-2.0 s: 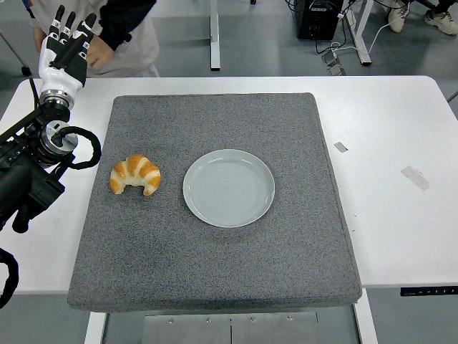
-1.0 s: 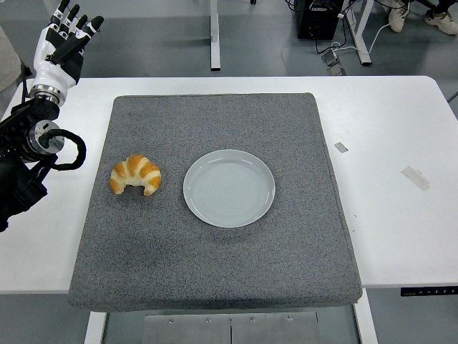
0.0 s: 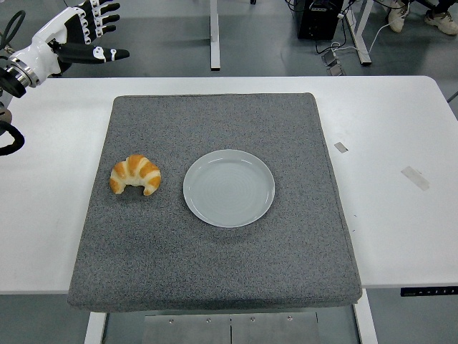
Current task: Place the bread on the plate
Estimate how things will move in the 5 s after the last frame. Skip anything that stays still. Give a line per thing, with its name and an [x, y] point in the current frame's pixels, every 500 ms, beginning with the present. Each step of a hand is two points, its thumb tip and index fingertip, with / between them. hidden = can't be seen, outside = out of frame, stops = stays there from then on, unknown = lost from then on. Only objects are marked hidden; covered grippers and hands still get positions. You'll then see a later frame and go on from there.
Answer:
golden croissant: [135, 173] [135, 173] [135, 173] [135, 173] [135, 173] [135, 173] [135, 173] [134, 175] [130, 178] [129, 174] [128, 152]
black and white robot hand: [128, 54]/[110, 0] [145, 101]/[157, 39] [140, 141]/[168, 85] [125, 167]/[165, 119] [117, 177]/[160, 134] [121, 183]/[163, 146] [127, 189]/[168, 154] [128, 191]/[163, 164] [130, 187]/[155, 172] [131, 179]/[152, 168] [130, 158]/[152, 146]

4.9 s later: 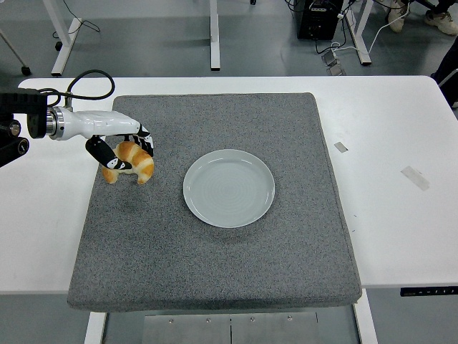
golden croissant: [129, 161] [126, 120] [144, 90] [190, 98] [225, 122] [229, 148] [226, 168] [220, 178] [220, 181] [222, 181] [224, 181]
black and white robot hand: [131, 167]/[152, 156] [127, 125]/[151, 113] [146, 96]/[171, 84] [191, 104]/[217, 93] [228, 127]/[253, 119] [230, 154]/[256, 146] [228, 173]/[253, 166] [221, 182]/[245, 176] [221, 185]/[244, 179] [223, 186]/[246, 179] [223, 187]/[257, 169]

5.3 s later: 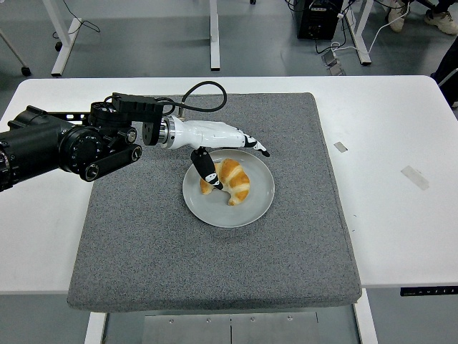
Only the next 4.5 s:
black and white robot hand: [222, 188]/[269, 156] [237, 163]/[276, 115] [235, 98]/[241, 42] [218, 49]/[199, 0] [176, 36]/[150, 3] [126, 35]/[100, 12] [108, 42]/[82, 29] [112, 52]/[87, 43] [119, 39]/[93, 29] [125, 39]/[99, 31]

